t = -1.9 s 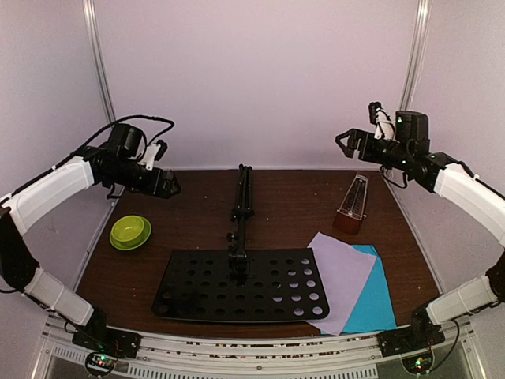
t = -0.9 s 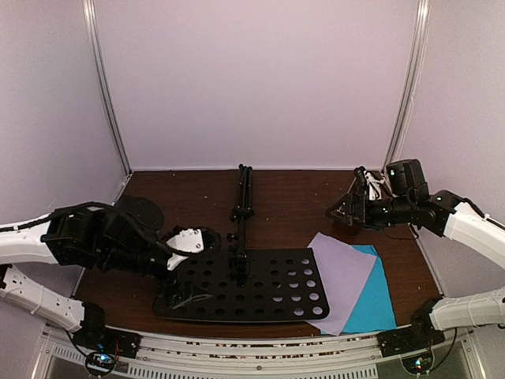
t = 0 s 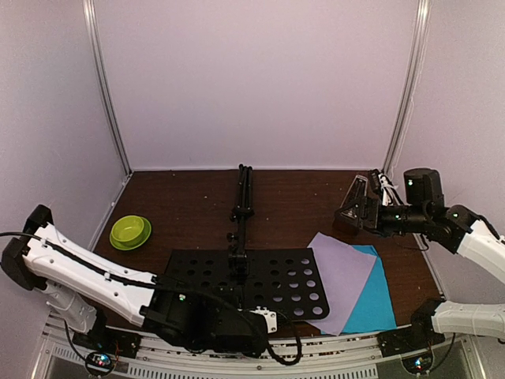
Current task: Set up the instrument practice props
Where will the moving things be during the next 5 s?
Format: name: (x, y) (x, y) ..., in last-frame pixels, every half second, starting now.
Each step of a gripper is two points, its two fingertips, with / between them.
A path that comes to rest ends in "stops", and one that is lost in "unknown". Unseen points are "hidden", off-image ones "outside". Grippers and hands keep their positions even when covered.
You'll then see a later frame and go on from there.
black music stand: (241, 267) (241, 263) (235, 244) (224, 204) (232, 218) (239, 229) (238, 226) (237, 223) (248, 171) (264, 114) (267, 102)
lavender paper sheet: (324, 283) (324, 283) (324, 283) (324, 283) (324, 283) (324, 283) (324, 283) (324, 283) (324, 283) (324, 283) (330, 297)
robot's left gripper: (240, 294)/(244, 332) (241, 300)/(243, 311) (231, 271)/(231, 272) (183, 210)/(183, 211) (195, 228)/(195, 229) (206, 237)/(206, 237) (201, 236)/(201, 236) (182, 178)/(185, 218) (66, 92)/(88, 104) (78, 124)/(106, 133) (168, 188)/(196, 204)
robot's right gripper: (336, 214)/(354, 222) (337, 215)/(356, 222) (339, 213)/(358, 219) (344, 206)/(357, 203) (339, 207)/(346, 179) (315, 229)/(317, 199) (302, 228)/(302, 218) (295, 222)/(295, 215) (290, 142)/(293, 139) (312, 49)/(313, 50) (324, 34)/(325, 36)

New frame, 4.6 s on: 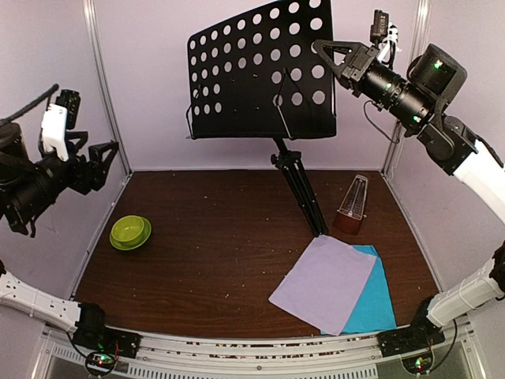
black music stand: (268, 98) (267, 104) (267, 103) (270, 96) (272, 88) (272, 77) (254, 77) (261, 95) (270, 99) stops
lavender paper sheet: (324, 283) (332, 302) stops
blue paper sheet: (353, 291) (361, 298) stops
robot's left gripper: (91, 136)/(120, 146) (197, 198)/(226, 214) (277, 204)/(303, 214) (285, 191)/(306, 194) (296, 183)/(300, 183) (279, 165)/(284, 166) (250, 168)/(254, 170) (248, 184)/(251, 186) stops
robot's right gripper: (317, 42)/(318, 43) (324, 35)/(324, 37) (324, 36)/(324, 37) (330, 35)/(330, 36) (334, 34)/(334, 35) (351, 19)/(351, 20) (344, 20)/(343, 21) (349, 34)/(346, 42) (365, 36)/(359, 55) (397, 56)/(390, 76) (341, 180)/(355, 176)

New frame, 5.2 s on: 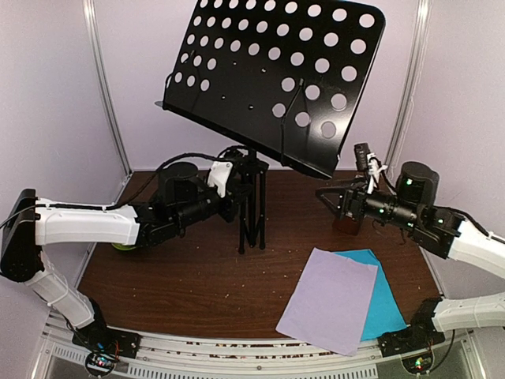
black music stand: (268, 99) (266, 98) (264, 97) (262, 96) (257, 98) (246, 102) (234, 102) (243, 93) (249, 91) stops
robot's left gripper: (248, 185)/(251, 187) (247, 184)/(250, 186) (246, 183)/(249, 186) (244, 182)/(247, 185) (241, 188)/(243, 190) (232, 200)/(234, 203) (231, 194)/(233, 197) (225, 183)/(228, 185) (205, 187)/(217, 197) (215, 216)/(225, 228) (229, 219)/(230, 222)
robot's right gripper: (317, 192)/(332, 185) (275, 191)/(286, 182) (255, 200)/(264, 191) (251, 195)/(254, 192) (254, 202)/(256, 199) (256, 214)/(258, 211) (255, 208)/(257, 205) (247, 198)/(249, 195) (252, 194)/(254, 191) stops

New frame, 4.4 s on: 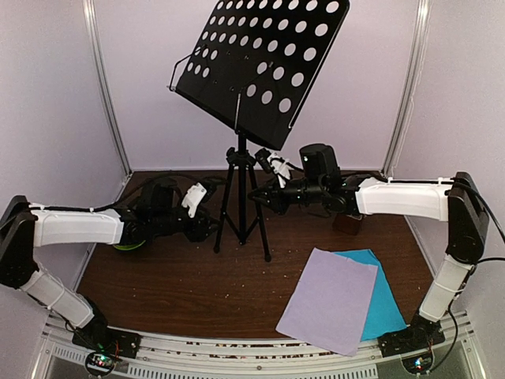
black music stand: (255, 88) (253, 91) (251, 93) (249, 95) (247, 95) (233, 86) (237, 91) (237, 93) (235, 89) stops
robot's left gripper: (211, 213)/(221, 225) (228, 218)/(232, 223) (220, 229)/(222, 231) (213, 240)/(214, 243) (208, 243)/(210, 246) (206, 233)/(208, 235) (200, 244)/(202, 246) (200, 248)/(202, 250) (210, 246)/(213, 247) (202, 261)/(204, 262) (217, 250)/(219, 252)
robot's right gripper: (251, 195)/(253, 192) (252, 193)/(254, 191) (250, 199)/(252, 196) (256, 211)/(258, 208) (256, 213)/(258, 210) (247, 198)/(249, 195) (253, 209)/(254, 206) (252, 210)/(253, 207) (255, 198)/(256, 195) (260, 211)/(261, 207) (263, 197)/(264, 194)

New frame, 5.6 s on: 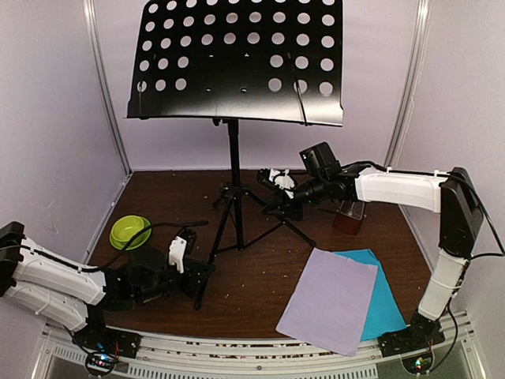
black music stand: (237, 88) (242, 82) (239, 85) (245, 84) (244, 84) (242, 83) (240, 81) (234, 81) (229, 82) stops
robot's left gripper: (210, 269)/(212, 271) (227, 258)/(230, 259) (228, 270)/(231, 271) (238, 267)/(241, 267) (237, 268)/(240, 269) (233, 264)/(236, 265) (229, 256)/(232, 257) (212, 257)/(221, 261) (193, 244)/(212, 257) (244, 260)/(258, 278) (247, 260)/(261, 278)
robot's right gripper: (266, 209)/(267, 206) (270, 197)/(271, 193) (268, 203)/(269, 199) (274, 198)/(277, 191) (284, 180)/(293, 169) (301, 197)/(311, 186) (315, 213)/(326, 204) (321, 224)/(332, 216) (340, 245)/(354, 243) (375, 257)/(389, 263) (371, 260)/(382, 266)

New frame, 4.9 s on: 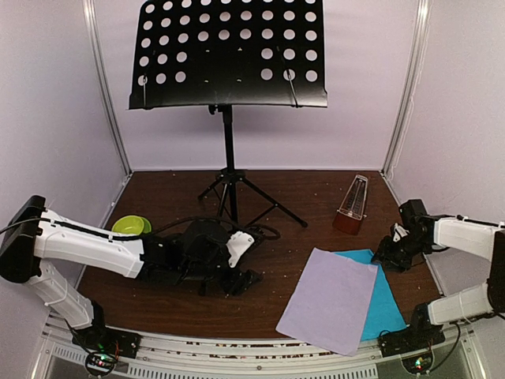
lavender paper sheet: (329, 301) (327, 301) (322, 303) (322, 302) (325, 292) (325, 268) (316, 263) (309, 264) (312, 247) (306, 204) (318, 211)
blue paper sheet: (358, 297) (354, 296) (348, 300) stops
robot's left gripper: (247, 259)/(261, 278) (245, 259)/(260, 276) (244, 257)/(259, 274) (244, 257)/(258, 274) (241, 252)/(257, 270) (260, 224)/(276, 248) (267, 214)/(275, 245) (281, 227)/(282, 246) (278, 221)/(278, 221) (271, 192)/(271, 192) (294, 207)/(294, 207)
robot's right gripper: (372, 260)/(383, 266) (368, 260)/(374, 264) (364, 264)/(369, 267) (364, 267)/(364, 267) (361, 248)/(361, 248) (348, 207)/(348, 207) (334, 211)/(334, 211) (323, 219)/(323, 219) (334, 195)/(345, 208) (367, 193)/(372, 231) (360, 199)/(360, 241)

